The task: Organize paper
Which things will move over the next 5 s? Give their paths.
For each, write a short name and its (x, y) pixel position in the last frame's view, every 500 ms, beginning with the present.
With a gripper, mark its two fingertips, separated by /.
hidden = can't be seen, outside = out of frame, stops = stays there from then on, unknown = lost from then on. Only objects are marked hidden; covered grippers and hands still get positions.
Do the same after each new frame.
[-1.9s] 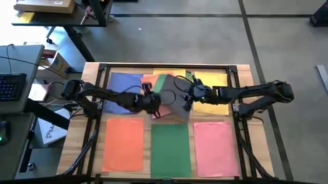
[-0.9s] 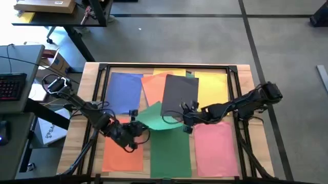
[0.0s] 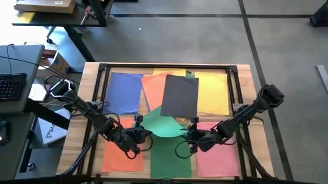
light green paper sheet: (164, 118) (164, 119) (168, 131) (172, 141) (172, 141) (172, 141) (171, 141) (170, 142) (170, 143) stops
left gripper: (153, 132)/(152, 133) (153, 133)/(152, 134) (153, 145)/(152, 146) (153, 155)/(152, 156) (154, 156)/(153, 157) (155, 156)/(154, 157) (154, 158)/(154, 159) (153, 160)/(152, 161) (152, 161)/(151, 162) stops
right gripper: (180, 129)/(180, 136) (180, 133)/(181, 136) (182, 147)/(182, 150) (183, 159)/(183, 161) (184, 161)/(184, 163) (185, 162)/(185, 164) (185, 161)/(185, 163) (185, 161)/(185, 163) (185, 161)/(186, 163) (187, 160)/(187, 164) (189, 162)/(191, 168)

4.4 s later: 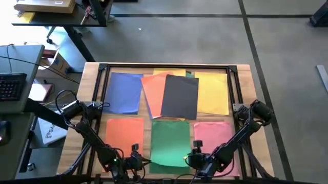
left gripper: (152, 161)/(151, 162) (151, 163)/(150, 164) (150, 164)/(149, 166) (149, 164)/(148, 169) (148, 163)/(145, 170) (146, 159)/(143, 167) (145, 154)/(142, 163) (145, 149)/(143, 159) (146, 142)/(144, 153) (151, 133)/(148, 142) (152, 132)/(150, 142)
right gripper: (186, 160)/(187, 164) (189, 162)/(191, 168) (189, 162)/(191, 168) (189, 162)/(191, 168) (189, 160)/(190, 167) (187, 156)/(189, 164) (186, 153)/(188, 161) (186, 149)/(188, 158) (186, 145)/(188, 154) (184, 138)/(186, 147) (184, 135)/(186, 144)

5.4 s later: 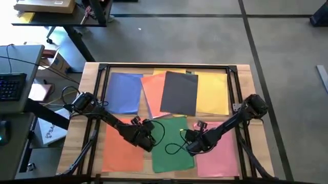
left gripper: (153, 133)/(150, 143) (152, 139)/(150, 149) (151, 145)/(149, 155) (151, 151)/(149, 162) (150, 153)/(149, 164) (150, 156)/(148, 166) (150, 158)/(148, 168) (149, 158)/(147, 168) (149, 158)/(147, 168) stops
right gripper: (187, 136)/(189, 146) (187, 140)/(189, 149) (187, 144)/(189, 153) (187, 147)/(190, 156) (187, 149)/(190, 158) (187, 151)/(190, 160) stops

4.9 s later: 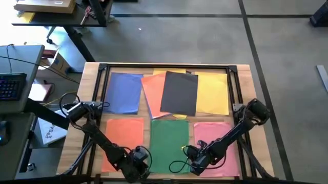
left gripper: (146, 158)/(144, 169) (149, 158)/(147, 168) (147, 159)/(145, 169) (146, 159)/(144, 169) (144, 156)/(143, 166) (145, 140)/(143, 151) (149, 130)/(147, 140) (150, 128)/(148, 139) (151, 127)/(149, 137) (152, 128)/(150, 139) (152, 135)/(151, 146)
right gripper: (188, 153)/(191, 163) (188, 153)/(190, 162) (187, 152)/(190, 161) (187, 150)/(190, 159) (187, 145)/(189, 154) (185, 134)/(188, 143) (185, 124)/(187, 133) (185, 124)/(187, 133) (186, 122)/(188, 132) (186, 126)/(188, 135) (187, 132)/(190, 141)

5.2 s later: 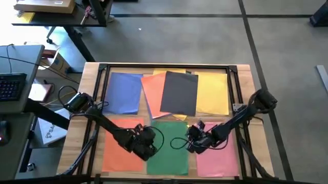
pink paper sheet: (215, 149) (215, 149) (215, 149) (215, 149) (215, 149) (214, 149) (210, 148) (210, 148) (209, 148) (205, 147) (205, 148)
left gripper: (152, 138)/(152, 149) (153, 145)/(152, 156) (153, 147)/(152, 158) (153, 146)/(151, 157) (152, 146)/(151, 157) (152, 146)/(151, 157) (152, 146)/(151, 157) (152, 146)/(151, 157) (152, 146)/(151, 157) (152, 146)/(151, 157) (154, 144)/(154, 156)
right gripper: (188, 134)/(190, 143) (187, 136)/(189, 145) (186, 136)/(188, 145) (185, 130)/(186, 138) (185, 120)/(187, 128) (183, 119)/(185, 125) (181, 119)/(183, 126) (182, 119)/(183, 125) (181, 119)/(183, 123) (179, 117)/(180, 119) (183, 114)/(183, 116)

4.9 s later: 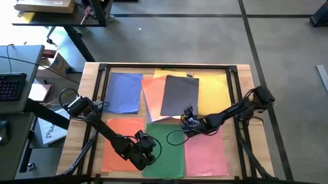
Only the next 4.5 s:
black paper sheet: (180, 96) (183, 95) (184, 98) (183, 101) (183, 102) (182, 104) (180, 104) (178, 99) (175, 95) (175, 95)
yellow paper sheet: (174, 99) (178, 100) (180, 111) (180, 119) (179, 120) (177, 122) (171, 123) (163, 120) (165, 120) (174, 125)
left gripper: (152, 146)/(151, 157) (162, 136)/(162, 150) (167, 130)/(166, 147) (169, 129)/(168, 146) (171, 127)/(170, 139) (169, 127)/(167, 133) (160, 126)/(157, 130) (154, 119)/(149, 124) (152, 116)/(147, 122) (157, 117)/(154, 122)
right gripper: (181, 117)/(182, 118) (188, 107)/(188, 108) (190, 107)/(191, 108) (190, 109)/(190, 111) (190, 110)/(190, 112) (189, 114)/(190, 115) (186, 119)/(187, 120) (181, 120)/(182, 123) (186, 119)/(187, 123) (199, 127)/(199, 136)

